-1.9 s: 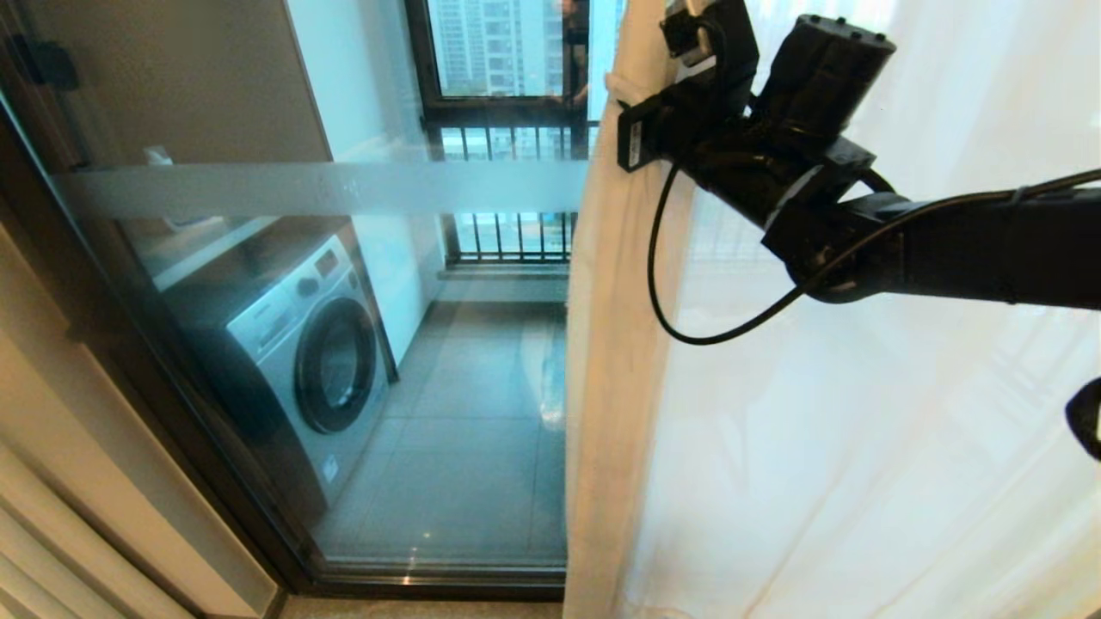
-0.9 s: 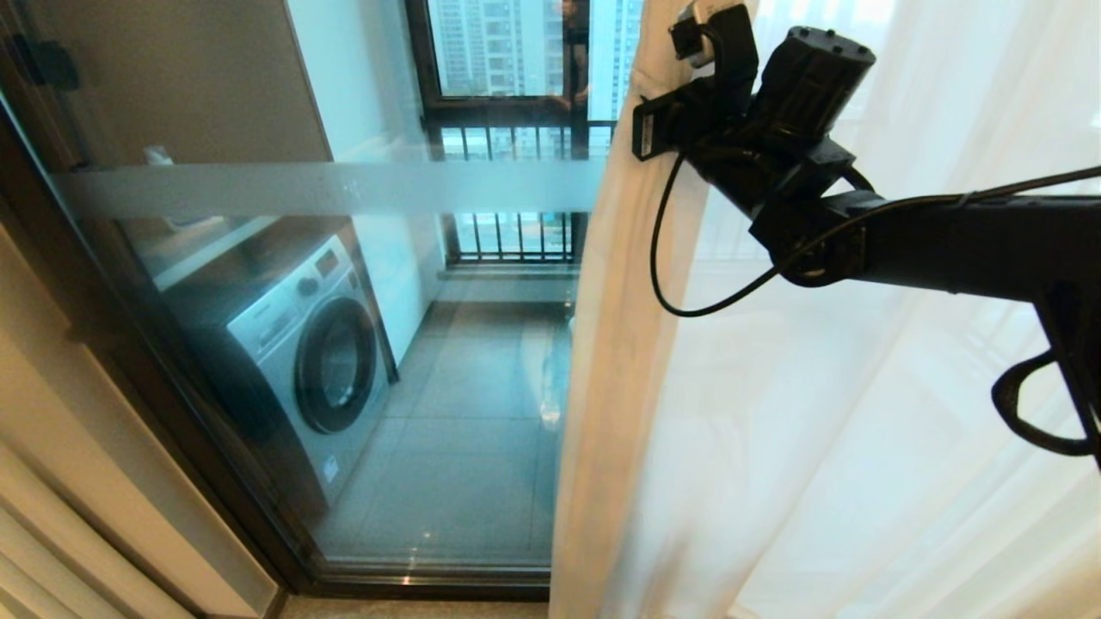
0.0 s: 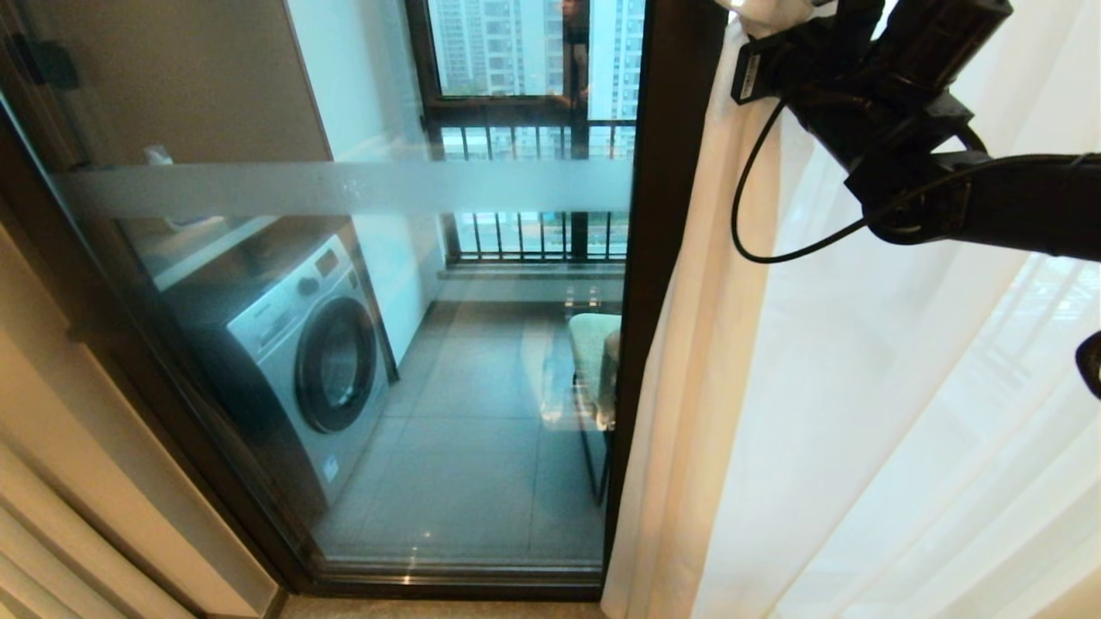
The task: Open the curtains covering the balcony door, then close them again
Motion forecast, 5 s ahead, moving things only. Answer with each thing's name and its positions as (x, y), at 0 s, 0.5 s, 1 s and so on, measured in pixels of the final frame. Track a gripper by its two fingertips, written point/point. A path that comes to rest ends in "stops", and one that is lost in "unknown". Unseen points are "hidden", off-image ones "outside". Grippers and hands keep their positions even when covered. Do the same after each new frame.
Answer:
robot's right gripper: (746, 16)/(750, 15) outside (742, 31)/(824, 5) (833, 102)/(941, 61) (956, 268)/(1074, 203) (1051, 421)/outside (1089, 512)/(1092, 511) outside outside outside outside

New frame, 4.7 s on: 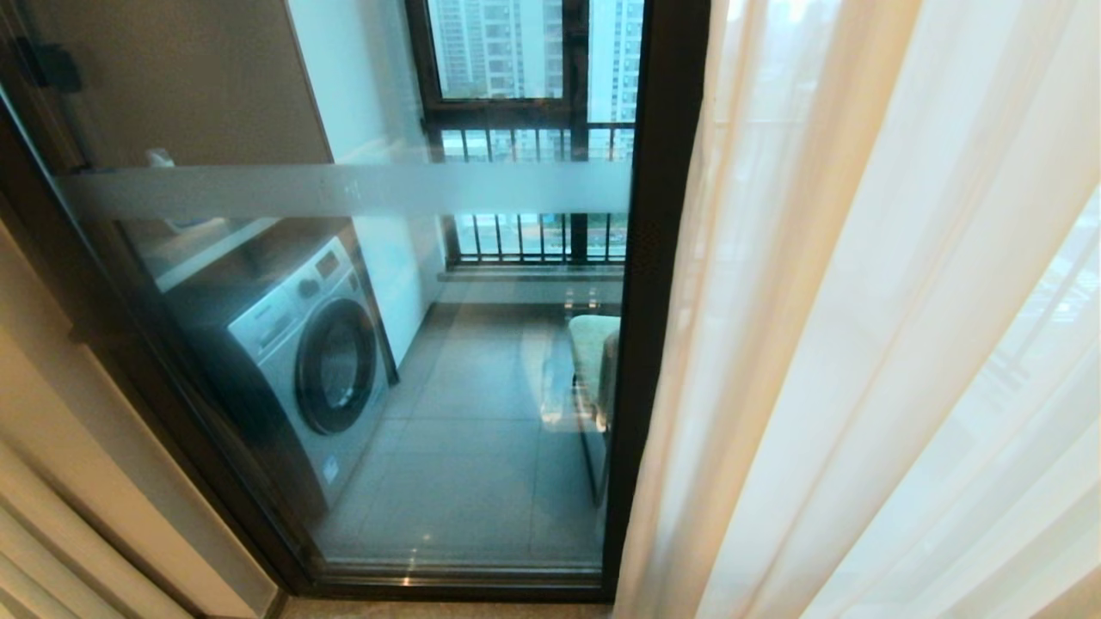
white sheer curtain panel: (886, 316) (883, 316) (875, 315) (872, 315) (884, 318) (914, 341) (947, 367) (980, 394) (1001, 442) (1021, 492) (1031, 515)
white sheer curtain panel: (62, 561) (62, 561) (62, 561) (62, 561) (68, 553) (78, 533) (89, 511) (99, 490) (111, 442) (123, 393) (130, 367)

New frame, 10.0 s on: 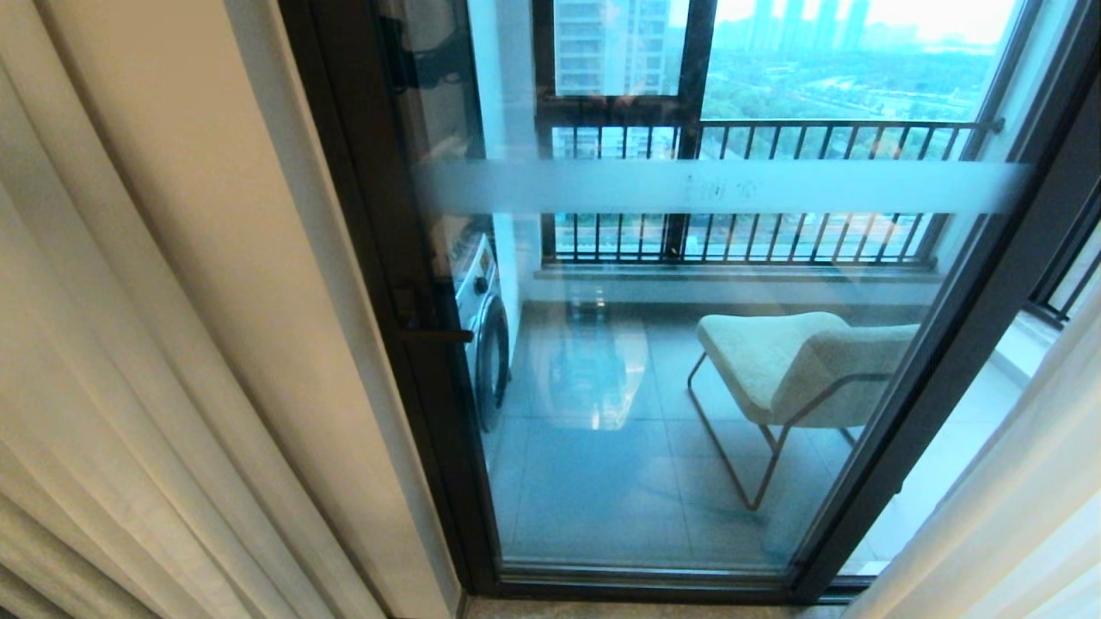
white sheer curtain panel: (131, 365) (131, 365) (131, 365) (134, 361) (134, 358) (133, 351) (139, 347) (155, 338) (175, 332) (199, 335) (201, 334)
robot's left gripper: outside outside outside/(31, 160) outside/(56, 161) (7, 171)/(31, 165) (5, 145)/(9, 144) (10, 112)/(14, 111) (30, 77)/(34, 76) (124, 61)/(127, 60) (166, 53)/(169, 52) (178, 67)/(182, 67)

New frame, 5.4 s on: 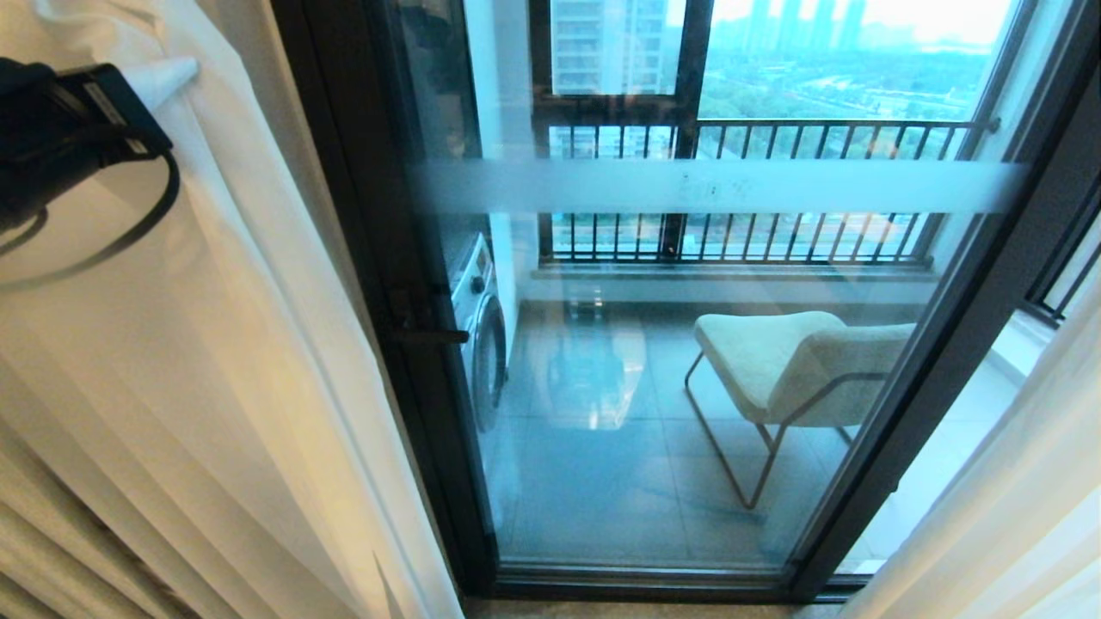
white sheer curtain panel: (1030, 512) (1013, 466) (993, 421) (969, 377) (943, 348) (909, 330) (868, 316) (824, 309) (797, 304) stops
white sheer curtain panel: (198, 332) (187, 338) (183, 346) (190, 356) (191, 363) (188, 364) (188, 363) (189, 364) (191, 362) (196, 356) (214, 345)
robot's left gripper: (187, 76)/(191, 75) (190, 83)/(193, 82) (195, 88)/(198, 87) (195, 88)/(199, 87) (194, 87)/(197, 86) (194, 86)/(197, 85) (194, 87)/(197, 87) (193, 93)/(196, 92) (188, 87)/(191, 87) (179, 74)/(182, 73) outside

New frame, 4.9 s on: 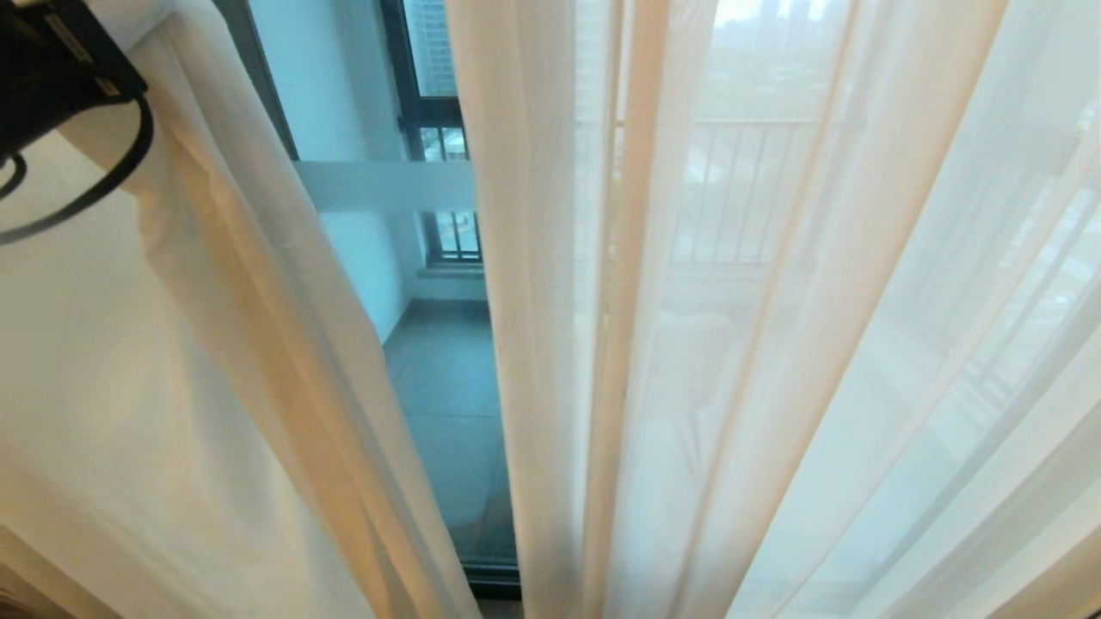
white sheer curtain panel: (200, 351) (255, 330) (310, 309) (390, 305) (466, 300) (512, 303) (526, 306) (479, 305) (417, 303) (383, 303) (350, 303)
robot's left gripper: (173, 13)/(177, 12) outside outside outside outside outside outside (1016, 100)/(1023, 101) (817, 63)/(821, 63) (702, 54)/(706, 55) (647, 59)/(650, 60)

